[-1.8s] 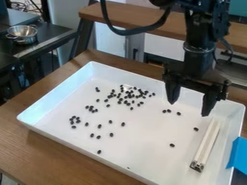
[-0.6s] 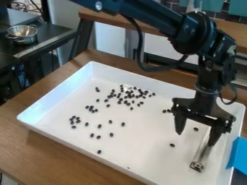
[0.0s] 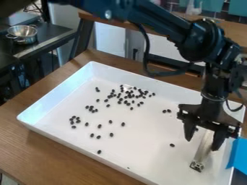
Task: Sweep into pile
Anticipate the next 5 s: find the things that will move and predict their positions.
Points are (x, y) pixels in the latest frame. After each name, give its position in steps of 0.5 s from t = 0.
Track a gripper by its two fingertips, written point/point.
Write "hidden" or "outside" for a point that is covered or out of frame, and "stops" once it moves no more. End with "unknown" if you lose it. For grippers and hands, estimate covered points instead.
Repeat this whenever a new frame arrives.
silver aluminium bar: (206, 144) (200, 145) (156, 132) (107, 121) (77, 116) (65, 111) (112, 112) (153, 123) (162, 123) (145, 113) (127, 107)
black beans: (116, 109) (116, 109) (113, 108) (108, 106) (99, 106) (91, 107) (91, 107) (91, 107) (92, 107) (91, 106) (88, 105)
black robot gripper: (188, 141)/(214, 151) (190, 146)/(207, 154) (148, 133)/(162, 139) (101, 120)/(112, 126) (68, 116)/(79, 123) (55, 112)/(65, 119) (105, 112)/(117, 118) (146, 123)/(159, 130) (155, 124)/(168, 130) (138, 114)/(150, 120) (120, 107)/(132, 112)

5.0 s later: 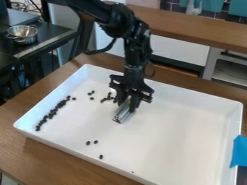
silver aluminium bar: (127, 107) (111, 104) (96, 101) (87, 96) (82, 90) (137, 101) (160, 127) (163, 152) (156, 162) (142, 159) (118, 149)
black beans: (88, 105) (83, 105) (75, 104) (70, 104) (66, 103) stops
black robot gripper: (120, 107)/(132, 112) (104, 105)/(117, 109) (89, 104)/(102, 105) (79, 99)/(93, 100) (75, 93)/(88, 93) (129, 105)/(144, 106) (152, 130)/(168, 132) (153, 155)/(171, 159) (146, 165)/(163, 170) (133, 162)/(149, 167) (110, 150)/(125, 157)

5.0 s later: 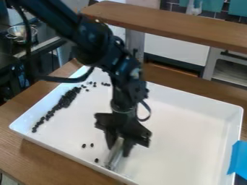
silver aluminium bar: (118, 149) (93, 139) (68, 129) (78, 117) (89, 105) (99, 93) (93, 90) (83, 88) (80, 88) (85, 91) (90, 93)
black robot gripper: (110, 150)/(125, 157) (84, 139)/(98, 146) (58, 129)/(71, 135) (69, 118)/(82, 123) (80, 107)/(94, 111) (92, 96)/(105, 98) (87, 93)/(100, 94) (77, 92)/(90, 93) (73, 91)/(86, 93) (78, 93)/(91, 95) (84, 94)/(96, 97)

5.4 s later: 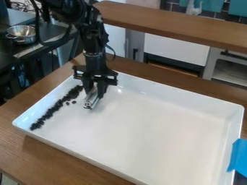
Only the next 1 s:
silver aluminium bar: (95, 94) (92, 93) (90, 93)

